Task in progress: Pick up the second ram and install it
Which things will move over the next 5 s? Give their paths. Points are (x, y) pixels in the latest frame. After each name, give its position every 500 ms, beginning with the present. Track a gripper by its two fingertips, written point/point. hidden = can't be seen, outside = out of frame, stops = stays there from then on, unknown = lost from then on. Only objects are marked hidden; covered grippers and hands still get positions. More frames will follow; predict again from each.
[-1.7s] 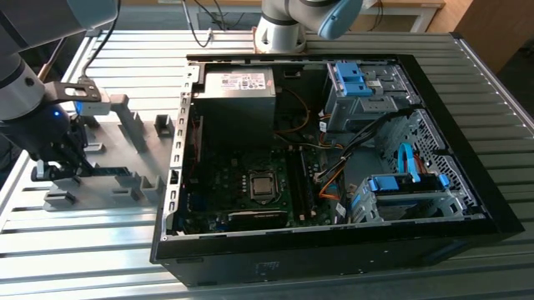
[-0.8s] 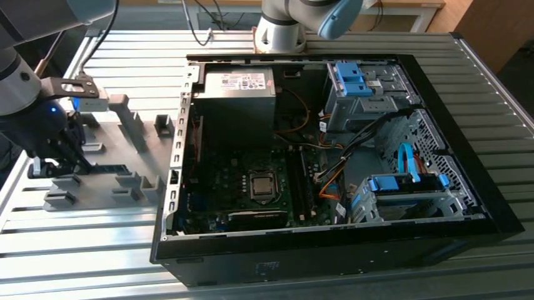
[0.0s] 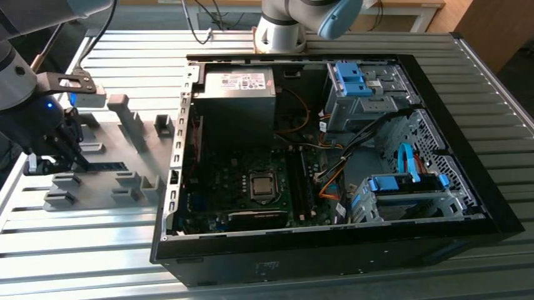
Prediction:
RAM stick: (87, 167) (86, 166) (85, 164) (84, 163) (83, 162) (81, 161) (80, 159) (79, 158) (78, 157) stops
gripper: (84, 168)/(83, 170) (82, 166)/(82, 168) (81, 165)/(80, 167) (80, 164)/(79, 166) (79, 163)/(78, 165) (78, 162)/(77, 164) (77, 160)/(76, 162) (75, 159)/(74, 161) (74, 157)/(73, 159) stops

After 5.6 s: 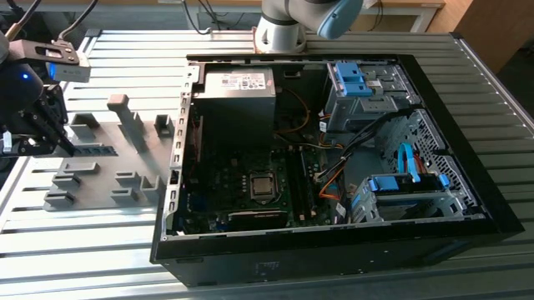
RAM stick: (74, 152) (73, 150) (72, 149) (72, 148) (71, 148) (71, 147) (70, 146) (69, 145) (67, 144) (66, 142) (64, 141)
gripper: (70, 153)/(69, 155) (68, 151)/(67, 153) (68, 151)/(67, 153) (67, 150)/(66, 152) (67, 150)/(66, 152) (66, 148)/(65, 151) (65, 147)/(63, 149) (63, 146)/(62, 148) (62, 145)/(61, 147) stops

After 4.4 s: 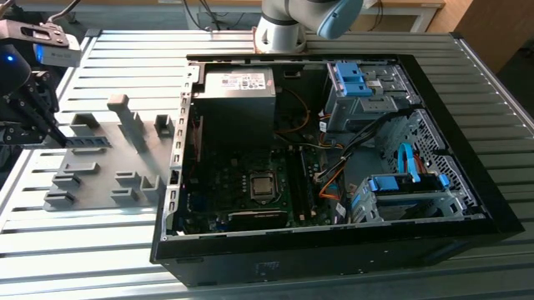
RAM stick: (66, 142) (64, 141) (62, 140) (61, 137) (60, 136) (58, 134) (57, 133) (56, 131) stops
gripper: (61, 144)/(60, 146) (60, 142)/(59, 145) (59, 141)/(58, 143) (57, 139)/(56, 141) (56, 138)/(54, 140) (54, 136)/(53, 138) (53, 135)/(52, 137) (52, 134)/(51, 136) stops

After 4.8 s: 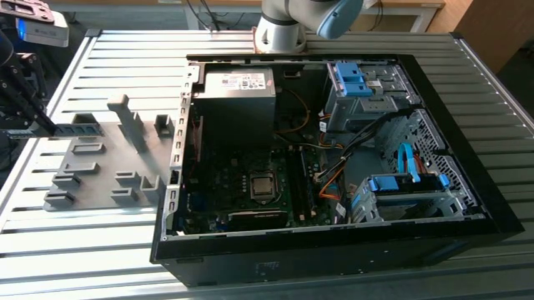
RAM stick: (54, 130) (53, 129) (53, 129) (52, 128) (51, 128) (50, 127) (49, 125) (47, 124) (46, 122) stops
gripper: (50, 132)/(49, 134) (49, 131)/(48, 133) (49, 130)/(47, 132) (48, 130)/(47, 132) (47, 129)/(46, 131) (46, 128)/(45, 130) (45, 127)/(44, 129) (44, 125)/(43, 128) (42, 124)/(41, 126) stops

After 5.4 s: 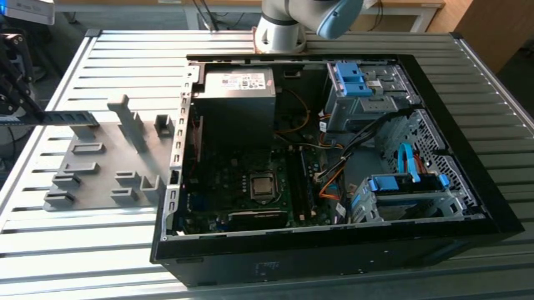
RAM stick: (42, 118) (41, 117) (40, 117) (40, 116) (39, 115) (38, 114) (37, 112) stops
gripper: (39, 120)/(38, 123) (38, 119)/(37, 122) (37, 118)/(36, 121) (37, 118)/(35, 120) (36, 117)/(35, 119) (35, 116)/(33, 118) (34, 115)/(33, 117) stops

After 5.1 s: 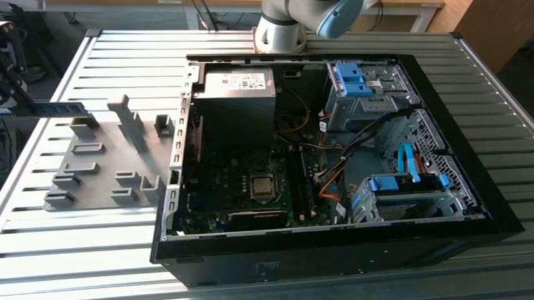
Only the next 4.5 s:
RAM stick: (33, 110) (32, 109) (31, 108) (30, 107) (28, 105) (25, 102) (22, 99) (20, 96) (18, 94) (17, 93)
gripper: (32, 112)/(30, 115) (31, 112)/(30, 114) (30, 111)/(29, 113) (29, 110)/(28, 112) (27, 107)/(26, 110) (24, 104)/(23, 107) (22, 102)/(20, 104) (19, 99)/(17, 101) (17, 97)/(15, 99) (16, 95)/(14, 98)

